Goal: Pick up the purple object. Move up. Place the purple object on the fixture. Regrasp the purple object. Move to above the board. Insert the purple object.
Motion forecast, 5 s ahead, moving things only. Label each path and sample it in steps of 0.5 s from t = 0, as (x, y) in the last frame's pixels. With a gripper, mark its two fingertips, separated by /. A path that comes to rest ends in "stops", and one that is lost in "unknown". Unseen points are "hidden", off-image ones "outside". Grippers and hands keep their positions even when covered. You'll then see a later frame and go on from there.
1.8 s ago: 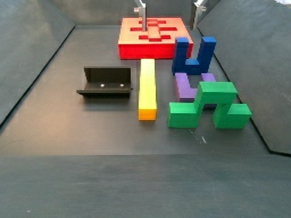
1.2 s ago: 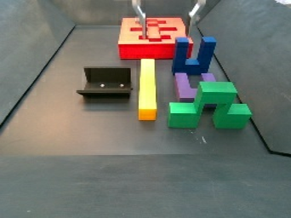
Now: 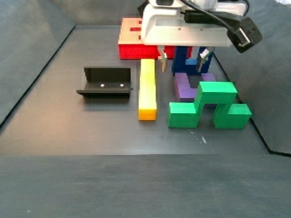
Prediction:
purple U-shaped block: (197, 91) (197, 91) (197, 91) (199, 90) (200, 88) (202, 86) (204, 83) (203, 73) (189, 57) (170, 45) (154, 41)
gripper: (163, 69)/(195, 70) (164, 76)/(195, 77) (165, 80)/(195, 81) (174, 81)/(188, 82) (174, 83)/(188, 84) (175, 82)/(188, 83) (177, 69)/(192, 69) (176, 65)/(191, 66) (156, 45)/(172, 45) (142, 32)/(158, 33) (129, 25)/(145, 27)

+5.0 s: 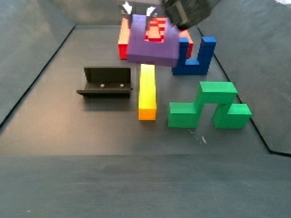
purple U-shaped block: (154, 41) (140, 45) (127, 48) (121, 51) (115, 60) (110, 63) (106, 68) (102, 70) stops
gripper: (129, 25)/(145, 27) (117, 24)/(133, 28) (106, 26)/(122, 30) (97, 34)/(113, 36) (90, 43)/(106, 44) (87, 46)/(102, 47) (83, 50)/(99, 52) (68, 56)/(101, 58) (62, 43)/(97, 46) (51, 26)/(88, 29) (47, 26)/(83, 29)

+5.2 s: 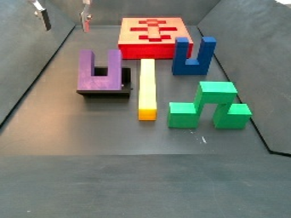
gripper: (46, 27)/(83, 30) (42, 33)/(79, 36) (43, 38)/(81, 42) (58, 46)/(95, 48) (65, 56)/(100, 59) (64, 59)/(99, 61) (65, 63)/(99, 64) (67, 65)/(100, 66) (75, 65)/(90, 65) stops

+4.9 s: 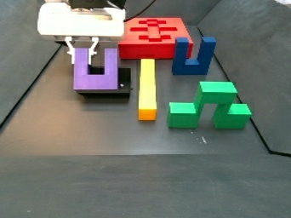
purple U-shaped block: (96, 69) (94, 68) hidden hidden hidden hidden hidden hidden hidden hidden (152, 0)
gripper: (74, 65)/(89, 65) (71, 64)/(87, 64) outside outside outside outside outside outside outside outside outside

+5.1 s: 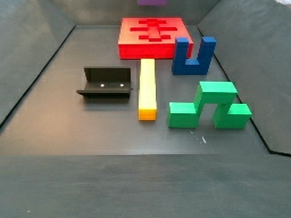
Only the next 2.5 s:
purple U-shaped block: (152, 0) (150, 0) (147, 0) (149, 3) (150, 7) (151, 10)
gripper: outside outside outside outside (133, 0)/(143, 0) (135, 2)/(146, 2)

